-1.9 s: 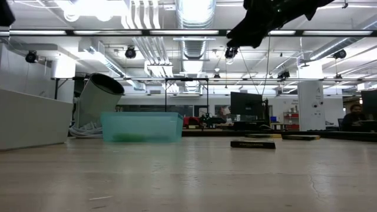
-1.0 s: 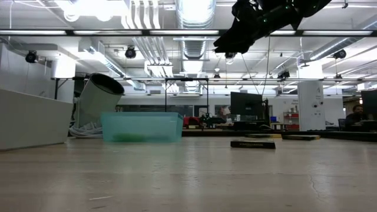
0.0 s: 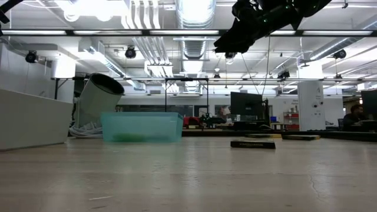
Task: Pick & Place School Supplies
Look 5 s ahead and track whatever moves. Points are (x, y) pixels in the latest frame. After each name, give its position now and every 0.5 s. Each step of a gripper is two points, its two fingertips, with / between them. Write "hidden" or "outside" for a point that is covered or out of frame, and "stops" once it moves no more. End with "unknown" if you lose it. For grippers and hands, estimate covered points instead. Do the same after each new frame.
robot's left gripper: outside outside outside (135, 24)/(139, 8) (174, 34)/(178, 19) (198, 74)/(204, 61) (204, 79)/(211, 69) (204, 80)/(211, 70) (203, 82)/(210, 72) (200, 86)/(207, 76) (199, 87)/(206, 77)
robot's right gripper: (214, 45)/(215, 50) (214, 45)/(215, 51) (216, 49)/(217, 56) (222, 57)/(224, 67) (223, 55)/(224, 65) (235, 57)/(236, 62) (244, 53)/(244, 54) (250, 46)/(250, 46) (262, 68)/(262, 68) (267, 95)/(267, 95) (277, 121)/(277, 121)

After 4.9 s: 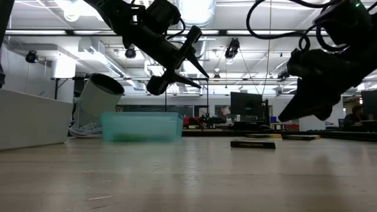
robot's left gripper: (199, 87)/(207, 77) (198, 88)/(206, 78) (197, 90)/(204, 80) (197, 90)/(204, 80) (197, 90)/(204, 80) (197, 90)/(205, 80) (196, 92)/(204, 82) (213, 107)/(221, 96) (220, 99)/(227, 88) (218, 92)/(221, 82) (229, 102)/(233, 91)
robot's right gripper: (279, 120)/(279, 120) (273, 136)/(273, 136) (267, 132)/(267, 132) (272, 138)/(272, 138) (270, 136)/(270, 136) (269, 142)/(269, 142) (270, 142)/(270, 142) (270, 142)/(270, 142) stops

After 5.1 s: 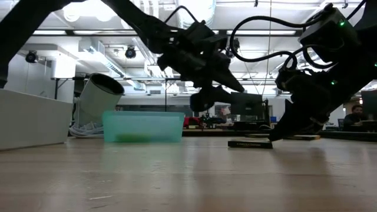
green and yellow crayon box: (250, 143) (250, 143) (250, 143) (250, 143) (250, 143) (249, 144) (245, 144) (236, 144) (234, 144) stops
robot's left gripper: (235, 101)/(239, 90) (225, 104)/(234, 93) (226, 107)/(237, 97) (220, 109)/(231, 99) (219, 115)/(229, 103) (208, 125)/(219, 115) (204, 131)/(215, 120) stops
robot's right gripper: (272, 144)/(272, 144) (273, 145)/(273, 145) (274, 145)/(274, 145) (273, 145)/(273, 145) (270, 142)/(270, 142) (268, 141)/(268, 141) (252, 138)/(252, 138) (242, 140)/(242, 140) (236, 135)/(236, 135) (241, 107)/(241, 107) (265, 124)/(265, 124)

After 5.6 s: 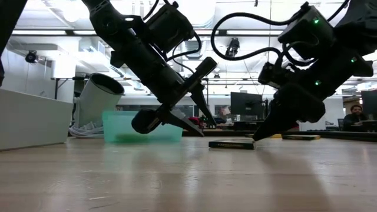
green and yellow crayon box: (232, 144) (231, 141) (231, 139) (231, 137) (232, 135) (231, 134) (228, 135) (225, 137) (223, 137) (224, 137) (225, 133)
robot's left gripper: (201, 133)/(213, 123) (200, 134)/(212, 124) (200, 134)/(212, 124) (201, 134)/(212, 124) (203, 132)/(215, 121) (206, 129)/(217, 118) (207, 128)/(218, 117) (211, 141)/(222, 129) (217, 139)/(228, 127) (216, 140)/(227, 128) (221, 135)/(224, 131)
robot's right gripper: (253, 139)/(253, 139) (247, 136)/(247, 136) (246, 136)/(246, 136) (256, 149)/(256, 149) (256, 150)/(256, 150) (253, 148)/(253, 148) (248, 144)/(248, 144) (244, 140)/(244, 140) stops

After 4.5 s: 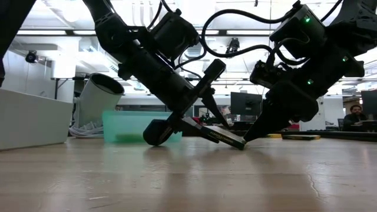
green and yellow crayon box: (224, 137) (225, 133) (226, 133) (226, 133) (221, 125) (201, 93) (180, 60) (154, 35) (107, 40) (59, 45) (21, 62)
robot's left gripper: (216, 140)/(227, 128) (221, 135)/(224, 131) (220, 135)/(224, 131) (220, 135)/(223, 131) (222, 133)/(225, 129) (228, 124)/(231, 120) (224, 68)/(226, 64) (154, 34)/(157, 31) (128, 27)/(131, 24) (59, 45)/(63, 43) (17, 58)/(22, 57)
robot's right gripper: (245, 140)/(245, 140) (245, 140)/(245, 140) (243, 126)/(243, 126) (258, 71)/(258, 71) (281, 54)/(281, 54) (291, 53)/(291, 53) (293, 57)/(293, 57) (293, 58)/(293, 58) (292, 59)/(292, 59) (290, 61)/(290, 61) (290, 62)/(290, 62)

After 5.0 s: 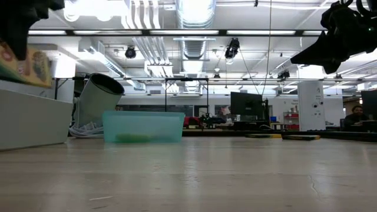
green and yellow crayon box: (21, 62) (15, 104) hidden hidden hidden hidden hidden hidden hidden hidden hidden
robot's left gripper: (17, 58)/(22, 57) (10, 103)/(15, 102) outside/(2, 110) outside/(2, 110) outside/(1, 111) (1, 90)/(31, 82) (97, 5)/outside (128, 24)/(139, 11) (168, 46)/(177, 35) (183, 57)/(191, 46) (183, 56)/(191, 45)
robot's right gripper: (290, 62)/(290, 62) (291, 66)/(291, 66) (291, 67)/(291, 67) (291, 67)/(291, 67) (291, 68)/(291, 68) (291, 72)/(291, 72) (290, 71)/(290, 71) (282, 80)/(282, 80) (269, 91)/(269, 91) (258, 114)/(258, 114) (256, 131)/(256, 131)

